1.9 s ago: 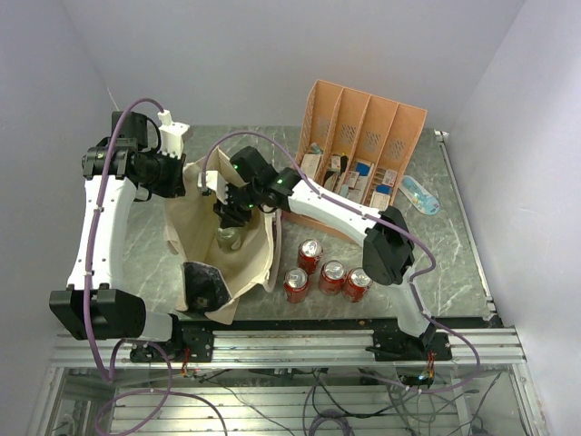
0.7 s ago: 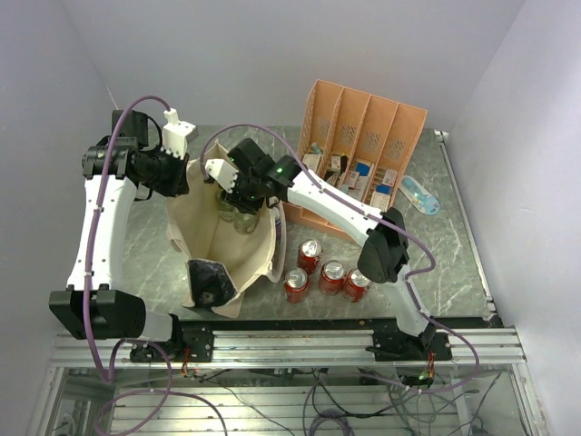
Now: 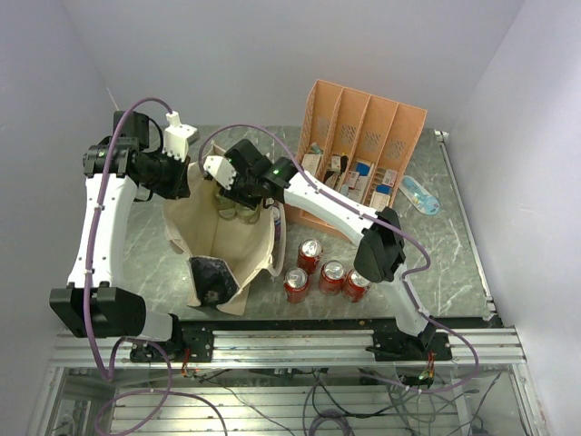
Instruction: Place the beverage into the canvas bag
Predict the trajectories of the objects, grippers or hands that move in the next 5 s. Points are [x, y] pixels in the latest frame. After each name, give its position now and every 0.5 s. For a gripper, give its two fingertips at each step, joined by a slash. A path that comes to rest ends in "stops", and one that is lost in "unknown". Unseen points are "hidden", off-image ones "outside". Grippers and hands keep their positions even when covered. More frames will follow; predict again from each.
robot's left gripper: [191, 194]/[191, 194] [191, 191]/[191, 191] [190, 188]/[195, 191] [187, 178]/[203, 186] [186, 170]/[205, 177] [181, 157]/[204, 167] [183, 173]/[201, 180] [184, 177]/[192, 179] stops
robot's right gripper: [244, 201]/[248, 193] [244, 201]/[247, 193] [244, 203]/[251, 181] [240, 208]/[247, 180] [232, 193]/[239, 162] [247, 184]/[254, 155] [234, 204]/[238, 183] [240, 206]/[242, 192] [245, 193]/[246, 187] [243, 193]/[244, 185] [241, 207]/[245, 183]

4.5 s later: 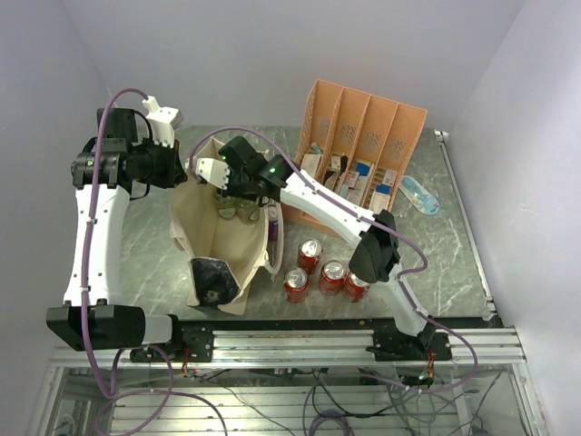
purple soda can: [273, 224] [273, 224] [273, 224] [273, 224] [273, 224] [273, 224] [273, 224] [273, 224] [273, 224] [275, 229] [291, 171]
robot's left gripper: [187, 177]/[187, 177] [188, 177]/[188, 177] [188, 175]/[188, 175] [180, 173]/[180, 173] [181, 173]/[181, 173] [183, 173]/[183, 173] [183, 173]/[183, 173] [183, 174]/[183, 174] [184, 174]/[184, 174] [185, 174]/[185, 174] [176, 159]/[197, 170]
robot's right gripper: [243, 193]/[244, 185] [241, 207]/[245, 183] [230, 202]/[235, 173] [255, 166]/[268, 136] [308, 203]/[321, 185] [287, 215]/[294, 188] [277, 226]/[278, 198] [268, 233]/[268, 206] [267, 235]/[267, 209] [268, 233]/[269, 214] [284, 178]/[291, 157]

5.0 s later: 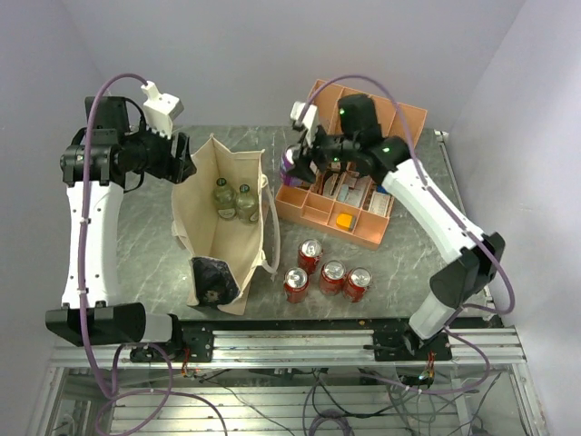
purple soda can: [292, 166] [232, 171] [223, 211] [233, 231] [225, 220] [226, 224] [226, 228] stops
robot's left gripper: [175, 159]/[197, 169] [180, 184]/[192, 189] [185, 194]/[185, 194] [183, 195]/[183, 195] [187, 199]/[187, 199] stops
robot's right gripper: [285, 172]/[293, 149] [227, 179]/[230, 149] [214, 217]/[217, 194] [224, 237]/[225, 215] [216, 225]/[218, 204] [220, 235]/[220, 214] [221, 238]/[222, 217] [221, 239]/[221, 218] [219, 239]/[220, 215] [214, 235]/[216, 207] [208, 216]/[211, 184]

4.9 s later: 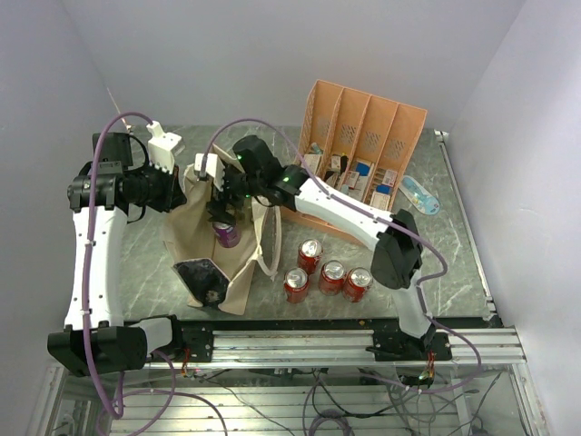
red cola can: [296, 285] [296, 285] [296, 285] [296, 285] [296, 285] [296, 285] [296, 286] [303, 271] [316, 245] [284, 191] [241, 199]
robot's left gripper: [187, 200]/[187, 200] [185, 197]/[188, 199] [174, 151]/[198, 168] [266, 180]/[274, 209] [294, 262]/[283, 292] [296, 264]/[284, 294] [302, 270]/[292, 296] [303, 275]/[296, 296] [319, 255]/[311, 279] [277, 166]/[281, 195] [223, 176]/[232, 202]
robot's right gripper: [208, 219]/[212, 187] [208, 200]/[214, 164] [269, 148]/[289, 113] [343, 157]/[371, 139] [379, 154]/[413, 141] [385, 160]/[418, 151] [389, 163]/[420, 156] [387, 166]/[418, 159] [389, 164]/[420, 158] [384, 148]/[412, 141] [373, 140]/[399, 130]

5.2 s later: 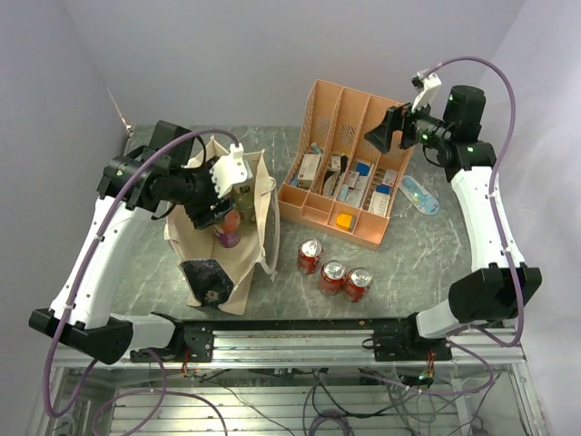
beige canvas bag: [219, 223] [221, 224] [224, 225] stops
red cola can: [226, 218] [230, 228] [234, 238] stops
robot's left gripper: [219, 196]/[226, 220] [221, 223]/[223, 245] [231, 229]/[229, 249] [239, 225]/[237, 245] [238, 227]/[234, 247] [238, 229]/[234, 249] [239, 228]/[237, 248] [241, 218]/[239, 246] [239, 210]/[239, 240] [231, 202]/[239, 231] [225, 186]/[238, 216]
robot's right gripper: [366, 135]/[391, 124] [356, 137]/[378, 128] [351, 134]/[372, 126] [351, 133]/[372, 125] [350, 133]/[371, 126] [349, 135]/[369, 129] [348, 136]/[369, 130] [348, 139]/[369, 134] [348, 141]/[369, 135] [350, 142]/[372, 135] [348, 147]/[370, 135]

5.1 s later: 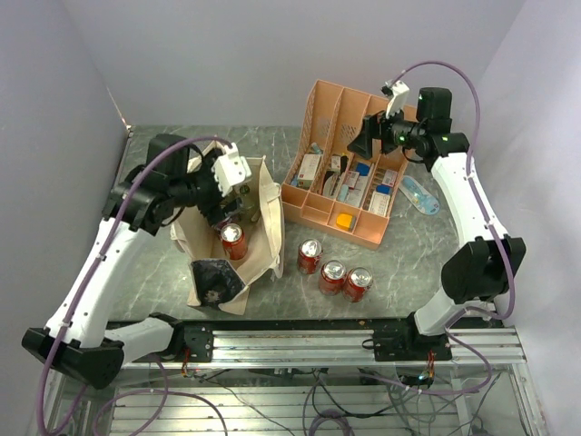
red cola can: [310, 256] [310, 256] [310, 256] [310, 256] [310, 256] [310, 256] [313, 255] [315, 238] [295, 199] [251, 217] [222, 229]
robot's left gripper: [228, 179]/[240, 210] [299, 193]/[299, 227] [331, 232]/[323, 262] [318, 234]/[310, 263] [312, 240]/[306, 265] [312, 246]/[307, 269] [314, 248]/[311, 268] [325, 225]/[321, 248] [289, 179]/[289, 209] [225, 201]/[231, 228] [215, 226]/[221, 252]
robot's right gripper: [348, 147]/[371, 135] [362, 148]/[389, 133] [378, 159]/[409, 144] [387, 162]/[418, 150] [393, 163]/[424, 154] [392, 164]/[422, 155] [393, 167]/[422, 159] [391, 167]/[420, 159] [395, 153]/[424, 144] [394, 147]/[423, 139] [372, 141]/[397, 132]

